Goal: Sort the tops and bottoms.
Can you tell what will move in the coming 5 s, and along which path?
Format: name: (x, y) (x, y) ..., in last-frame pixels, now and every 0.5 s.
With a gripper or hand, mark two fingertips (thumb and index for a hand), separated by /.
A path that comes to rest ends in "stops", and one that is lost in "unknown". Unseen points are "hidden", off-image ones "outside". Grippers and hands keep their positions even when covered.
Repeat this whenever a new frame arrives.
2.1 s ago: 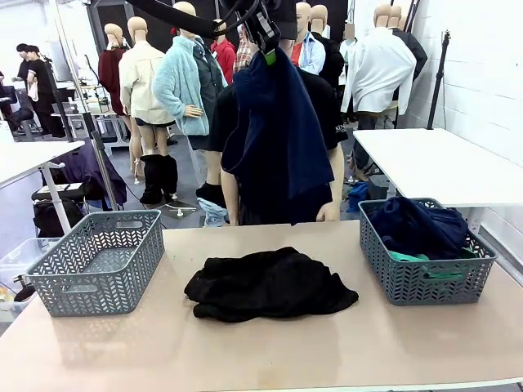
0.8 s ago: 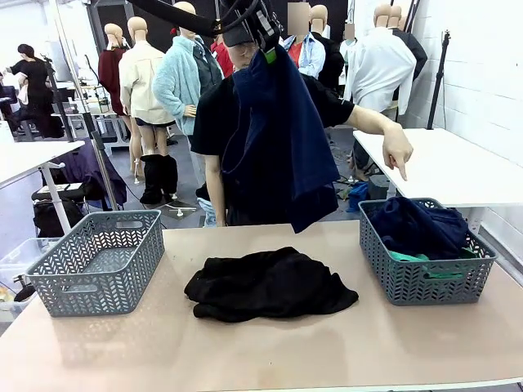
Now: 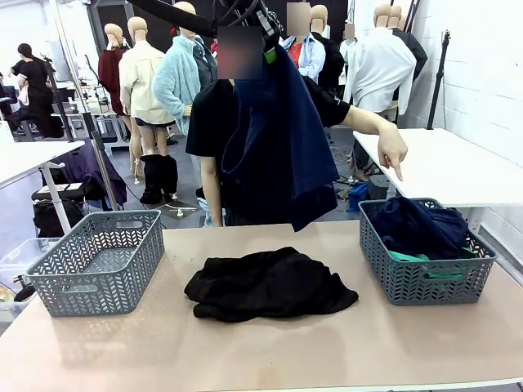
navy blue shorts: (280, 142) (322, 144) (364, 146) (405, 149) (422, 193) (419, 189) (418, 189) (427, 209) (422, 222) (422, 229) (422, 227)
robot's left gripper: (272, 57)/(271, 55) (272, 57)/(271, 55) (327, 70)/(326, 68) (408, 60)/(407, 59) (426, 115)/(424, 114) (428, 110)/(426, 108) (428, 113)/(427, 112) (447, 155)/(446, 153) (425, 194)/(424, 193) (425, 214)/(421, 209) (428, 212)/(416, 197)

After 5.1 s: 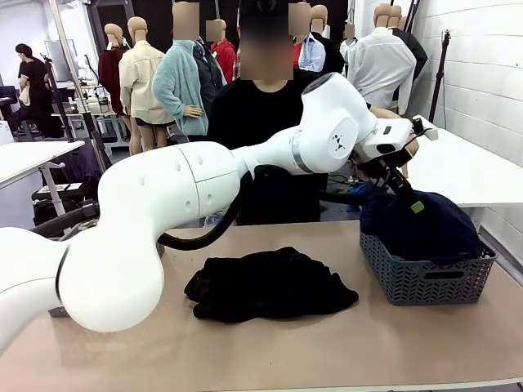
hand on the right: (395, 164)/(407, 178) (395, 164)/(407, 178) (395, 164)/(407, 178) (391, 164)/(402, 176) (386, 165)/(396, 175) (378, 169)/(388, 177) (357, 188)/(366, 197) (337, 208)/(344, 217) (321, 224)/(326, 234) stops
robot's left gripper: (429, 211)/(415, 194) (427, 180)/(410, 161) (381, 154)/(360, 137) (369, 148)/(345, 132) (369, 150)/(346, 134) (363, 143)/(339, 127) (262, 65)/(231, 53) (185, 88)/(146, 84) (153, 147)/(117, 152) (159, 130)/(121, 133) (159, 131)/(121, 134)
robot's right gripper: outside outside outside outside outside outside outside outside outside outside outside/(509, 139)

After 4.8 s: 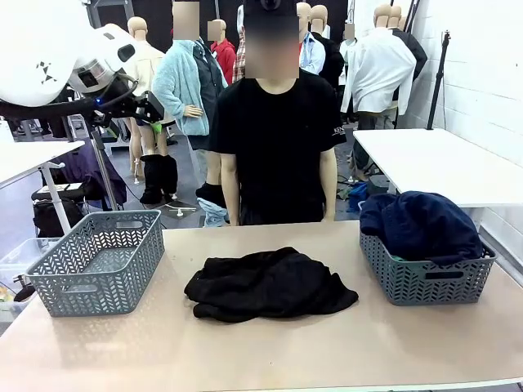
robot's right gripper: outside (474, 97)/(445, 119) (369, 151)/(369, 174) (360, 170)/(358, 190) (332, 184)/(330, 201) (286, 231)/(284, 240) (292, 253)/(289, 260) (294, 268)/(290, 279) (290, 276)/(287, 289) (292, 278)/(291, 286) (292, 278)/(292, 280)

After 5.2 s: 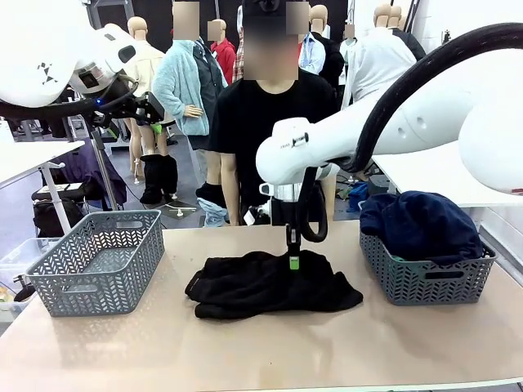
black shorts: (272, 285) (307, 240) (310, 200) (313, 169) (311, 176) stops
hand on the right: (322, 226)/(328, 236) (322, 226)/(328, 236) (322, 226)/(328, 236) (322, 226)/(328, 236) (322, 226)/(328, 236) (321, 226)/(327, 236) (328, 200)/(341, 205) (396, 125)/(413, 128) (395, 174)/(410, 185) (387, 171)/(403, 183) (385, 170)/(400, 182)
robot's right gripper: (294, 267)/(294, 269) (307, 208)/(307, 210) (310, 150)/(310, 151) (308, 127)/(308, 129) (308, 133)/(308, 134) stops

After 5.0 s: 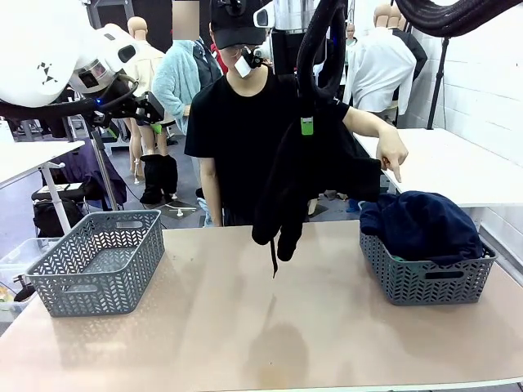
black shorts: (311, 176) (311, 176) (322, 166) (398, 132) (421, 157) (412, 194) (418, 209) stops
hand on the right: (385, 170)/(400, 182) (388, 171)/(403, 185) (392, 171)/(404, 185) (396, 166)/(406, 180) (395, 164)/(406, 178) (395, 163)/(406, 176) (395, 162)/(406, 174) (385, 160)/(396, 166) (340, 187)/(349, 188) (316, 221)/(321, 228) (320, 226)/(324, 235)
robot's right gripper: (308, 132)/(308, 134) (308, 132)/(308, 134) (320, 123)/(320, 125) (399, 87)/(397, 89) (440, 115)/(438, 116) (415, 173)/(413, 174) (413, 207)/(412, 208) (417, 196)/(411, 198) (429, 174)/(411, 180) (417, 121)/(392, 135) (391, 102)/(367, 119)

